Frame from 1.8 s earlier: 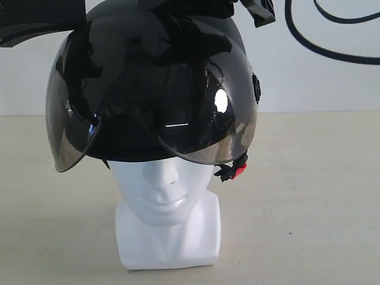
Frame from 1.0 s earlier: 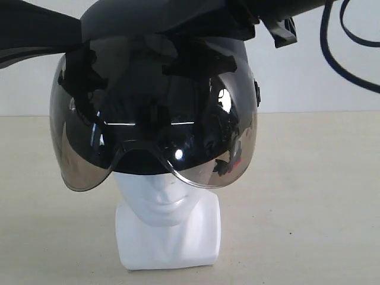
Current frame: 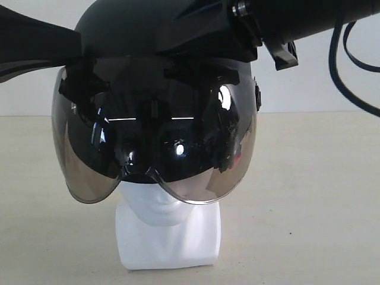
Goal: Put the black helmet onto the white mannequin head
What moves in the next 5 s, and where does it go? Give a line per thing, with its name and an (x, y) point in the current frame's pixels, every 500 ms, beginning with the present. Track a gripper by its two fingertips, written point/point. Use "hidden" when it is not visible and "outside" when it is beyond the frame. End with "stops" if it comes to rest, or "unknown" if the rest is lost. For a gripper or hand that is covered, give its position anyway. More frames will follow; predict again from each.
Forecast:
left gripper: (81, 45)/(80, 57) (81, 48)/(80, 60) (77, 44)/(76, 56) (66, 30)/(66, 42) (55, 17)/(56, 28) outside outside outside outside outside outside
right gripper: (159, 51)/(158, 37) (172, 81)/(170, 65) (196, 99)/(193, 81) (236, 97)/(234, 80) (277, 95)/(275, 78) (341, 74)/(338, 55) outside outside outside outside outside

